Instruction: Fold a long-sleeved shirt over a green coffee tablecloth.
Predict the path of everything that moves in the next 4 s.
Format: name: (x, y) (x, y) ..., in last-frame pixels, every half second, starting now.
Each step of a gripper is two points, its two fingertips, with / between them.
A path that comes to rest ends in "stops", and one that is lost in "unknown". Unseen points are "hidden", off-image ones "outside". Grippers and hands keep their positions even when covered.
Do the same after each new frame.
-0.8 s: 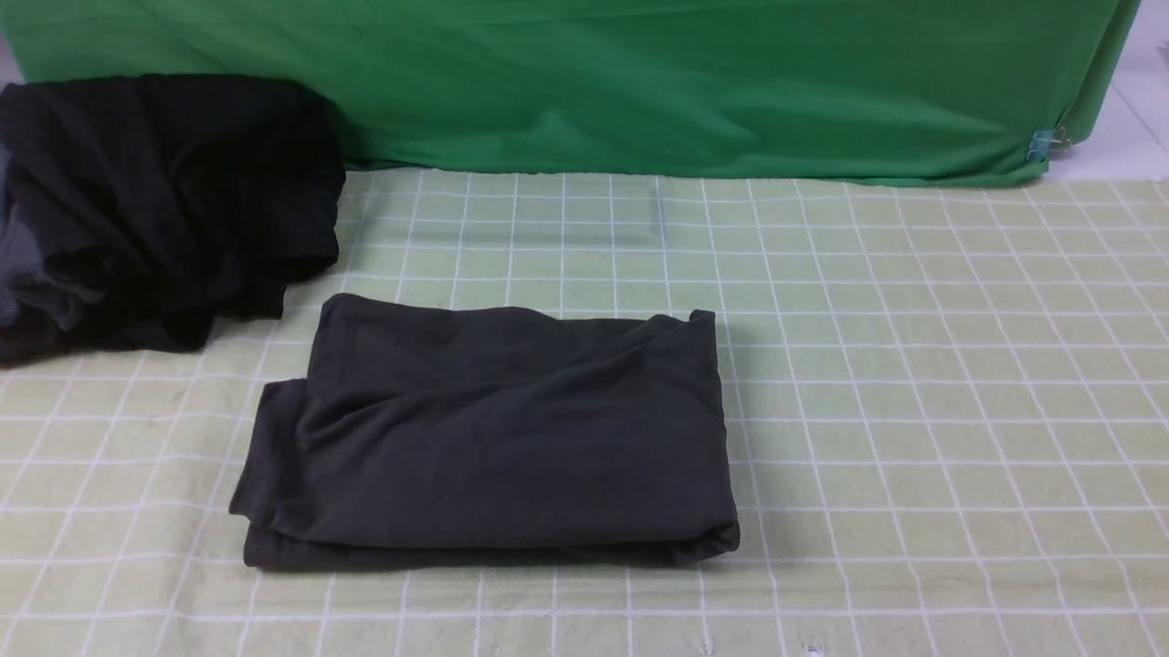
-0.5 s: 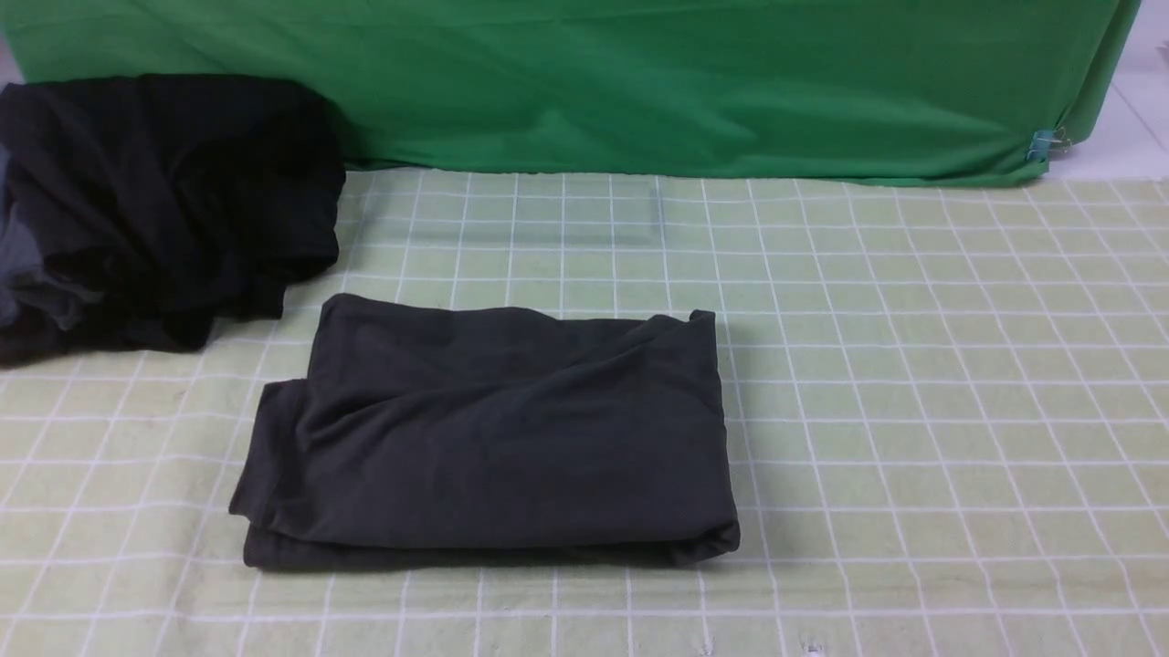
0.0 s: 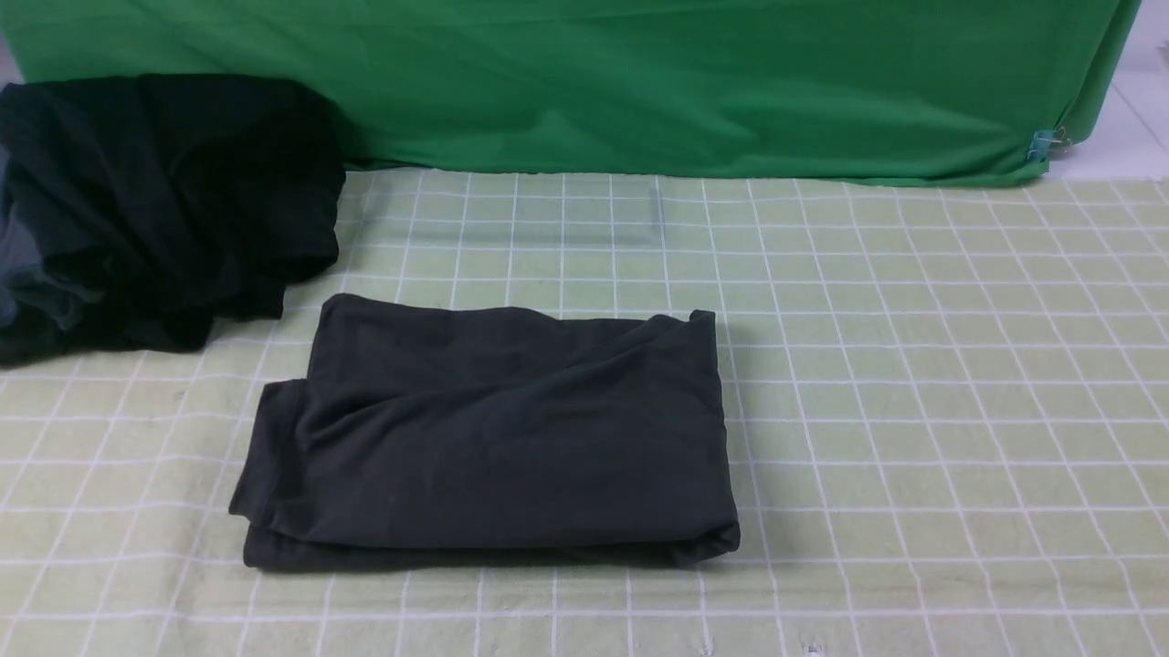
robot's left gripper: outside outside outside stops

